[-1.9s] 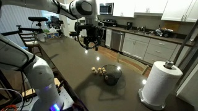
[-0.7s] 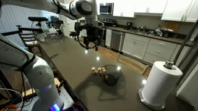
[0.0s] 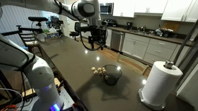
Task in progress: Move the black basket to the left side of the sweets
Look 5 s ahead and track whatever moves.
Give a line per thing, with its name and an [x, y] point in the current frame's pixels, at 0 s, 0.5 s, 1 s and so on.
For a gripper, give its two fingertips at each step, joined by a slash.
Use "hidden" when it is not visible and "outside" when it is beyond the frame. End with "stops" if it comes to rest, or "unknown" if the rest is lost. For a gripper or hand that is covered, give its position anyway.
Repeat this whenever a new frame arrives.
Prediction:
black mesh basket: [112, 75] [112, 75] [112, 75] [112, 75] [112, 75] [112, 75] [112, 75] [112, 75] [112, 75] [111, 74] [108, 73]
gripper: [102, 50]/[94, 49] [105, 54]/[97, 52] [106, 62]/[99, 58] [108, 68]/[102, 62] [109, 73]/[104, 66] [111, 77]/[105, 70] [111, 78]/[106, 70] [111, 80]/[107, 73] [110, 82]/[107, 75] [110, 80]/[109, 77] [110, 76]/[110, 76]

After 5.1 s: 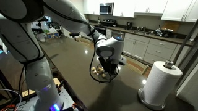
black mesh basket: [107, 72] [105, 68] [102, 61] [97, 59] [91, 57] [87, 56] [85, 57] [85, 59] stops
gold-wrapped sweet: [104, 76] [103, 71] [101, 64] [95, 62] [89, 61] [84, 60] [82, 61] [83, 63] stops
gripper: [110, 76]/[110, 75] [110, 70]/[110, 70] [108, 63]/[108, 62] [101, 59]/[101, 59] [96, 59]/[96, 59] [92, 60]/[92, 60] [91, 60]/[91, 60] [90, 61]/[90, 60] [92, 61]/[89, 59] [94, 61]/[89, 57] [95, 60]/[90, 55]

